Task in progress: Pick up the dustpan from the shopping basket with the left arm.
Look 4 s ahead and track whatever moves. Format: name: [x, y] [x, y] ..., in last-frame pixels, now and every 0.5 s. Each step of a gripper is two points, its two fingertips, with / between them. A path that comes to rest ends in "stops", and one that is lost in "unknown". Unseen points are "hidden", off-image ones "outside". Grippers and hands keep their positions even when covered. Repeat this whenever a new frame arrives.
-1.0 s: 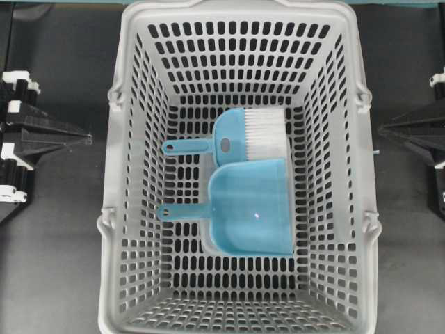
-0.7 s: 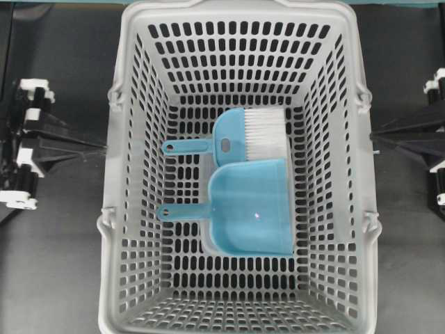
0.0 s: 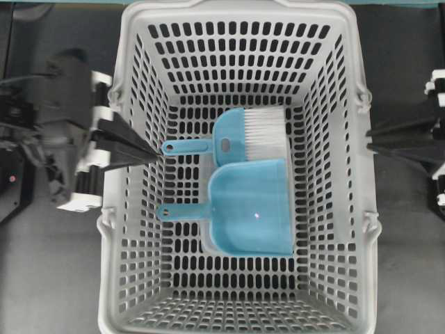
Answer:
blue plastic dustpan: [241, 208] [241, 208] [241, 208] [239, 209] [238, 205] [241, 185] [244, 165] stops
robot's left gripper: [157, 155]/[156, 160] [189, 159]/[188, 184] [200, 181]/[196, 233] [194, 192]/[194, 232] [196, 200]/[196, 218] [198, 167]/[198, 188] [195, 160]/[194, 182] stops
robot's right gripper: [377, 156]/[376, 134] [380, 177]/[376, 117] [380, 177]/[377, 116] [381, 178]/[377, 117] [381, 178]/[377, 117] [382, 178]/[378, 118] [388, 177]/[383, 116] stops

